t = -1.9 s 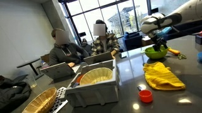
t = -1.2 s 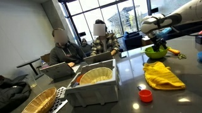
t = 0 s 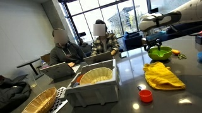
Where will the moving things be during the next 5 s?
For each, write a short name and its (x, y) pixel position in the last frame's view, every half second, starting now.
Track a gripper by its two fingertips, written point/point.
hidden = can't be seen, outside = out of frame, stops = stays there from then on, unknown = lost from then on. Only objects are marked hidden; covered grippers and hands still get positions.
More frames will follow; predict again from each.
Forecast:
small bright green bowl: (159, 52) (159, 52) (159, 52) (160, 52) (160, 51) (161, 51) (161, 49) (160, 47) (158, 42) (151, 39) (144, 40)
large green bowl with handle: (160, 53) (160, 53) (159, 53) (159, 53) (160, 53) (161, 53) (162, 52) (162, 52) stops
gripper: (159, 50)/(150, 54) (160, 51)/(151, 54) (161, 53)/(152, 56) (160, 55)/(154, 57) (158, 56)/(157, 56) (157, 53)/(156, 53) (155, 51)/(155, 52) (155, 49)/(155, 50) (154, 43)/(154, 44) (147, 40)/(147, 40) (139, 44)/(139, 44)

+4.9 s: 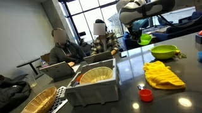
small bright green bowl: (144, 40) (142, 41) (146, 39) (152, 38) (157, 36) (166, 32) (174, 28) (186, 30) (185, 40) (186, 47) (186, 48)
gripper: (140, 42)/(140, 43) (138, 45)/(137, 45) (142, 43)/(142, 43) (147, 43)/(146, 43) (152, 41)/(151, 42) (160, 35)/(160, 36) (169, 31)/(169, 31) (182, 32)/(182, 32) (180, 41)/(180, 42) (182, 48)/(182, 48) (180, 49)/(178, 51)

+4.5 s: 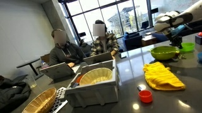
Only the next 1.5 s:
large green bowl with handle: (163, 53) (161, 53) (158, 54) (157, 54)
gripper: (182, 48)/(182, 48) (181, 49)/(179, 51) (177, 46)/(173, 50) (177, 35)/(171, 40)

